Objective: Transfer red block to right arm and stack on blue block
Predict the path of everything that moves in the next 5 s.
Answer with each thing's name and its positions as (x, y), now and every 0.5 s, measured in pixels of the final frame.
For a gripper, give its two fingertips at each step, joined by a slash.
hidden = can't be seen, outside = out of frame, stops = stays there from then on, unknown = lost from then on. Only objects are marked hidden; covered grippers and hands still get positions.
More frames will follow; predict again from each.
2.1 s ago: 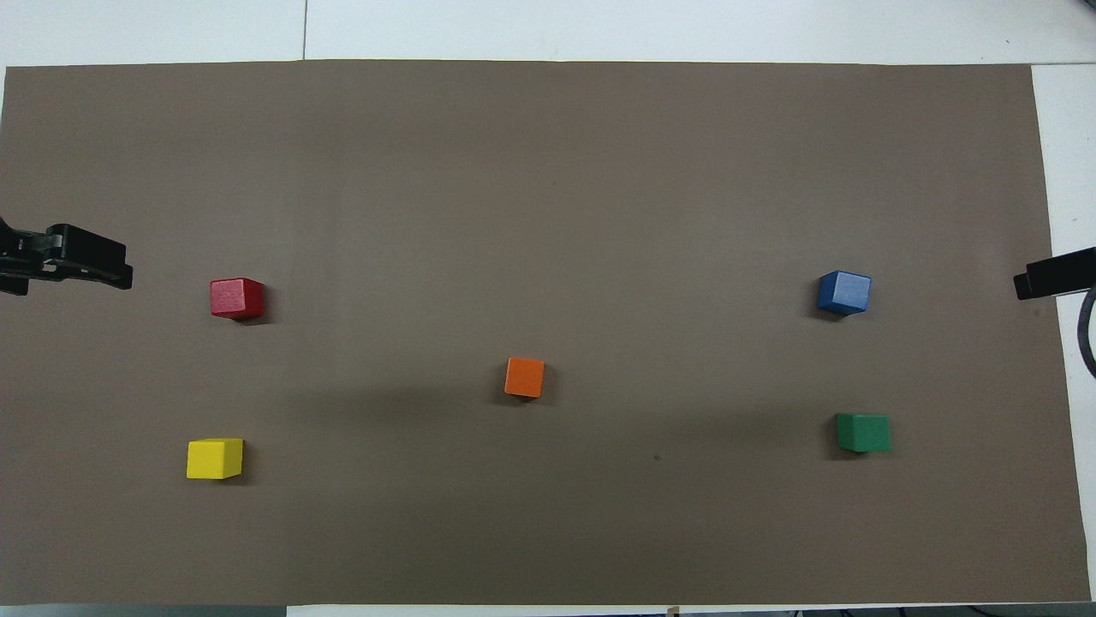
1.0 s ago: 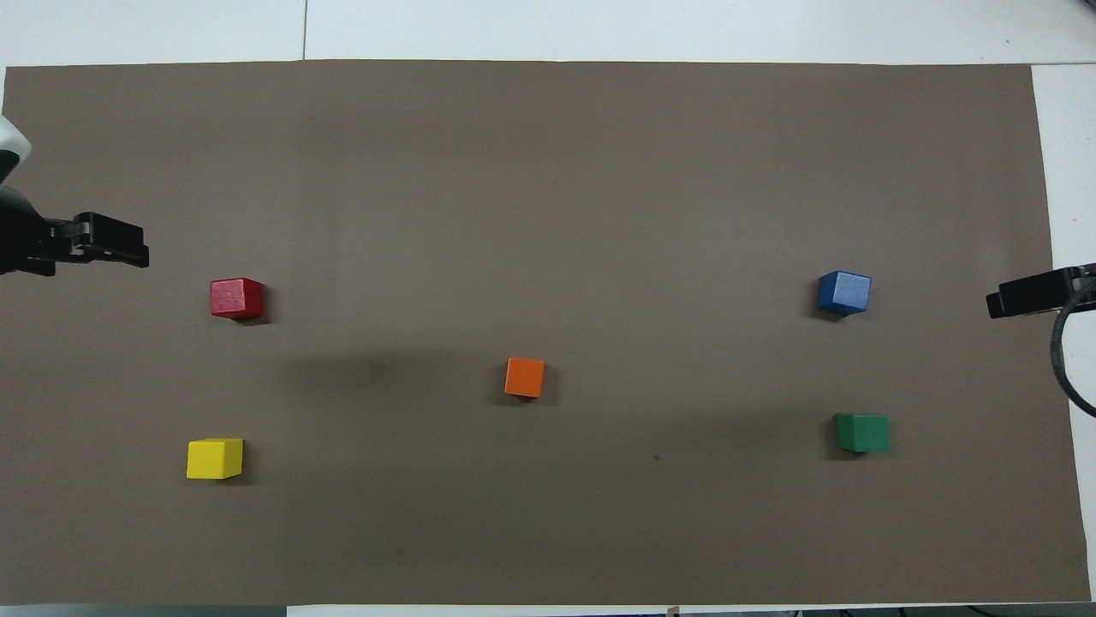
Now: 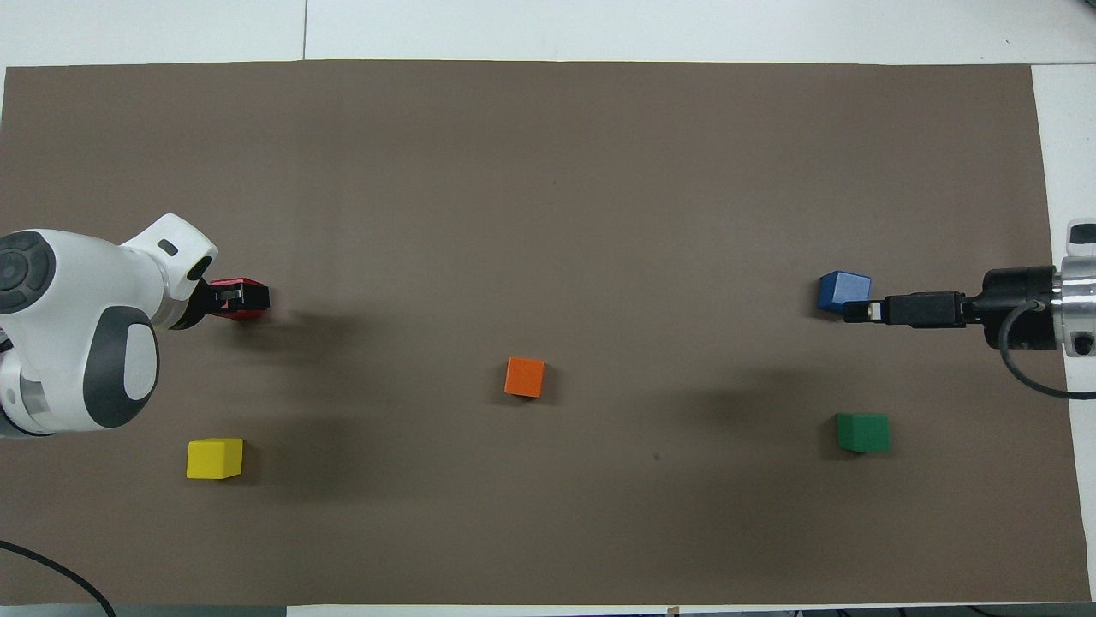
red block: (238, 298) (239, 297) (234, 294) (262, 304) (342, 335) (453, 360) (521, 373) (535, 384) (539, 394) (533, 394) (528, 379)
robot's left gripper: (259, 299)/(196, 307) (270, 301)/(216, 306) (262, 293)/(228, 302) (297, 287)/(265, 314) (353, 309)/(330, 353) (468, 341)/(459, 393) (545, 335)/(551, 388) (549, 362)/(558, 412) (548, 368)/(559, 418) (544, 361)/(558, 432) (463, 357)/(468, 453)
robot's right gripper: (869, 314)/(842, 312) (794, 305)/(792, 304) (704, 329)/(726, 329) (632, 341)/(676, 338) (578, 358)/(639, 350) (542, 365)/(605, 348) (526, 381)/(589, 361) (496, 395)/(561, 375) (499, 388)/(536, 375) (495, 383)/(531, 371) (492, 371)/(528, 359)

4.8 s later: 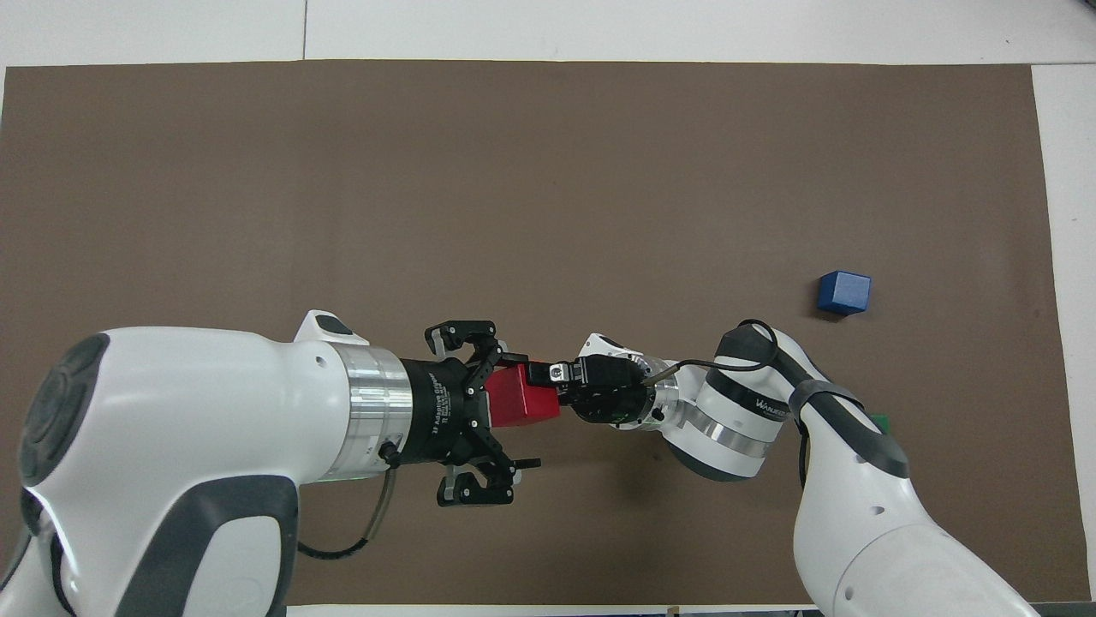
red block: (522, 394) (538, 350) (558, 313) (567, 297) (644, 306) (742, 310) (842, 314) (884, 317) (868, 290) (857, 283) (858, 284)
robot's left gripper: (515, 362)/(526, 456) (325, 310)/(318, 402) (216, 310)/(164, 377) (157, 306)/(68, 332) (144, 279)/(52, 300) (167, 297)/(79, 317) (171, 300)/(85, 320) (179, 292)/(94, 311) (184, 286)/(100, 303) (174, 255)/(85, 273) (170, 253)/(81, 271)
robot's right gripper: (491, 383)/(527, 371) (506, 342)/(541, 327) (525, 307)/(553, 287) (550, 297)/(563, 270) (628, 302)/(615, 279) (742, 298)/(706, 288) (875, 302)/(827, 301) (907, 299)/(861, 295) (882, 277)/(841, 272) stops

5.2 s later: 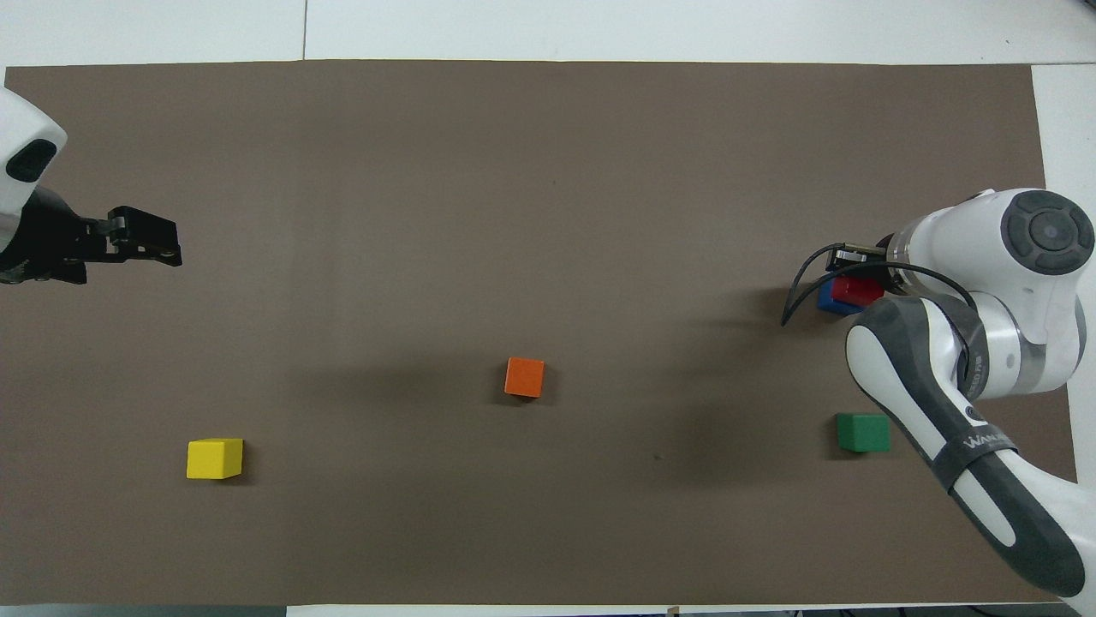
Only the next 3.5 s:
robot's left gripper: (168, 257)/(77, 274) (154, 259)/(60, 278) stops
robot's right gripper: (873, 276)/(836, 268) (881, 275)/(839, 265) (895, 277)/(833, 261) (962, 247)/(885, 239) (1037, 254)/(947, 252) outside/(1001, 284) outside/(1028, 301) outside/(1053, 304)

